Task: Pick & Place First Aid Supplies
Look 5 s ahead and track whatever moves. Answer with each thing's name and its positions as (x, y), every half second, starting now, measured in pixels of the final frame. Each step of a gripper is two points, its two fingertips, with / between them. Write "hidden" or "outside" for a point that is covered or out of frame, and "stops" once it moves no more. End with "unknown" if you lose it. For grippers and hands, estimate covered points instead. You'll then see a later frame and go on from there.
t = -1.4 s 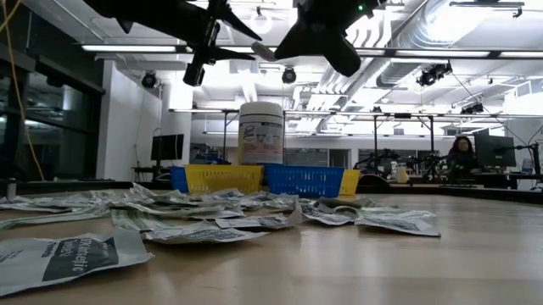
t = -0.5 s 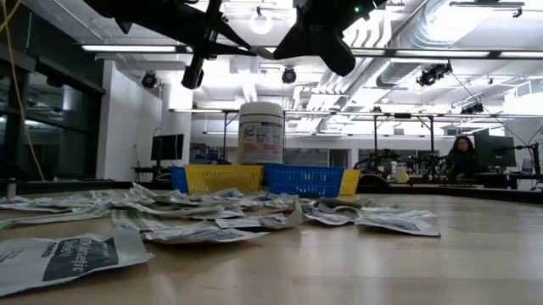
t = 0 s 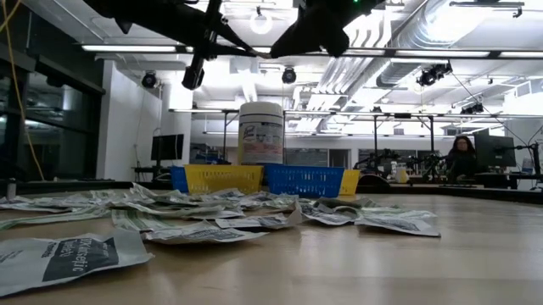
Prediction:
small white packet: (262, 54) (243, 90) (223, 126) (218, 153) hidden hidden hidden hidden hidden hidden hidden
robot's left gripper: (256, 54)/(256, 54) (233, 98)/(233, 98) (214, 122)/(214, 122) (216, 152)/(216, 152) (212, 155)/(215, 153) (211, 142)/(216, 137) (207, 116)/(211, 109) (217, 97)/(222, 89) (219, 85)/(223, 76) (195, 72)/(197, 63) (187, 72)/(188, 63)
robot's right gripper: (272, 55)/(273, 52) (311, 25)/(317, 24) (335, 45)/(342, 44) (338, 53)/(347, 52) (340, 52)/(349, 52) (339, 54)/(347, 54) (337, 57)/(345, 58) (356, 91)/(363, 98) (370, 141)/(381, 146) (371, 173)/(386, 175) (365, 195)/(381, 197)

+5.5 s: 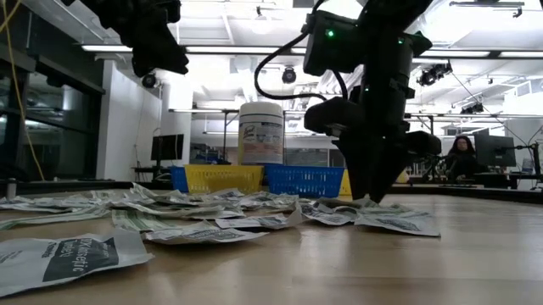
green and white bandage packet: (348, 204) (350, 199) (353, 193) (332, 159) (283, 96) (267, 48) (267, 31) (262, 23) (261, 27) (259, 37) (245, 78)
robot's left gripper: (186, 71)/(187, 62) (186, 71)/(187, 62) (186, 71)/(187, 62) (188, 69)/(189, 60) (209, 55)/(210, 45) (233, 48)/(236, 34) (244, 39)/(246, 17) (248, 44)/(251, 22) (249, 37)/(250, 31) (249, 34)/(249, 34) (225, 87)/(225, 87)
robot's right gripper: (359, 202)/(373, 204) (366, 210)/(374, 210) (372, 201)/(372, 201) (347, 148)/(347, 148) (301, 93)/(301, 93) (286, 40)/(286, 40) (285, 23)/(285, 23) (276, 15)/(276, 15) (278, 22)/(278, 22) (277, 21)/(279, 22) (301, 1)/(310, 13)

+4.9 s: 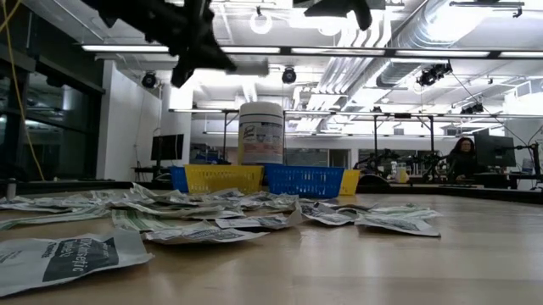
green and white bandage packet: (251, 65) (222, 128) (220, 148) (218, 168) hidden hidden hidden hidden hidden hidden hidden
robot's left gripper: (235, 72)/(235, 72) (209, 123)/(209, 123) (210, 159)/(210, 159) (211, 164)/(216, 162) (208, 152)/(214, 149) (204, 123)/(209, 116) (204, 103)/(208, 93) (202, 97)/(206, 86) stops
robot's right gripper: (294, 3)/(303, 14) (314, 7)/(324, 18) (317, 13)/(327, 25) (319, 17)/(329, 28) (327, 32)/(336, 43) (325, 65)/(325, 70) (322, 153)/(315, 148) (329, 196)/(320, 190) (317, 193)/(308, 189) (333, 216)/(324, 213) (338, 220)/(335, 218)

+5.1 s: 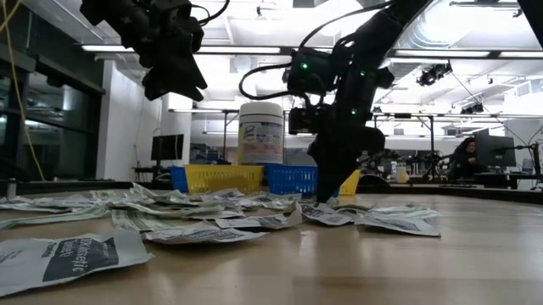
white bandage packet: (309, 203) (303, 151) (296, 98) (289, 52) (279, 16) (271, 7) (264, 5) (261, 8) (251, 61) (240, 114) hidden
robot's left gripper: (201, 98)/(205, 87) (201, 98)/(205, 87) (223, 78)/(227, 64) (240, 58)/(240, 46) (250, 17)/(245, 3) (247, 10)/outside (250, 12)/outside (249, 9)/(248, 5) (248, 15)/(248, 15) (229, 101)/(229, 101) (225, 147)/(225, 147)
robot's right gripper: (338, 220)/(336, 219) (337, 187)/(337, 187) (325, 123)/(325, 123) (303, 24)/(303, 24) (290, 1)/(290, 1) (289, 7)/(289, 7) (279, 3)/(279, 3) (277, 7)/(277, 8) (277, 4)/(278, 11) outside/(287, 14) outside/(288, 15)

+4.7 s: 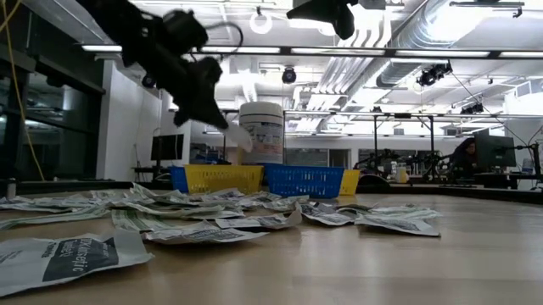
green and white bandage packet: (287, 202) (287, 202) (287, 202) (287, 202) (287, 202) (287, 202) (284, 195) (280, 184) (276, 172) (275, 139) (300, 175)
green and white bandage packet: (283, 205) (283, 205) (283, 205) (283, 205) (283, 205) (283, 205) (281, 198) (278, 187) (276, 176) (276, 144) (303, 181)
robot's left gripper: (226, 129)/(226, 129) (224, 148)/(224, 148) (218, 152)/(224, 148) (215, 142)/(219, 134) (202, 120)/(205, 110) (188, 101)/(189, 88) (185, 98)/(186, 84) (185, 98)/(187, 85) (186, 98)/(188, 84) (204, 86)/(207, 72) (206, 84)/(209, 71)
robot's right gripper: outside/(287, 15) (284, 1)/(289, 19) (287, 8)/(292, 26) (309, 69)/(310, 80) (287, 152)/(285, 155) (286, 195)/(283, 191) (289, 205)/(285, 200) (286, 209)/(284, 206) (280, 184)/(280, 183) (273, 110)/(273, 110) (298, 171)/(298, 171)

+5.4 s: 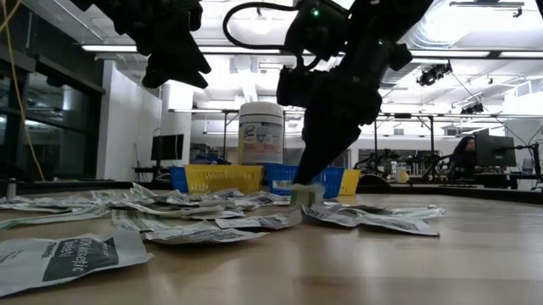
green and white bandage packet: (298, 188) (292, 194) (286, 199) (280, 205) (274, 189) (268, 173) (262, 158) (256, 112) (250, 67) (246, 51) (242, 43)
green and white bandage packet: (305, 198) (299, 202) (293, 206) (287, 209) (285, 209) stops
robot's left gripper: (206, 84)/(209, 71) (206, 85)/(209, 71) (204, 86)/(207, 73) (205, 86)/(208, 72) (205, 86)/(208, 72) (205, 86)/(208, 72) (207, 84)/(210, 70) (225, 66)/(230, 52) (230, 65)/(236, 52) (231, 63)/(237, 50) (235, 54)/(236, 53)
robot's right gripper: (297, 186)/(297, 186) (290, 181)/(290, 183) (287, 202)/(285, 202) (283, 206)/(283, 206) (271, 176)/(271, 176) (274, 178)/(274, 178) (268, 150)/(268, 150) (270, 73)/(270, 73) (265, 52)/(265, 52) (256, 35)/(256, 35) (254, 34)/(254, 34)

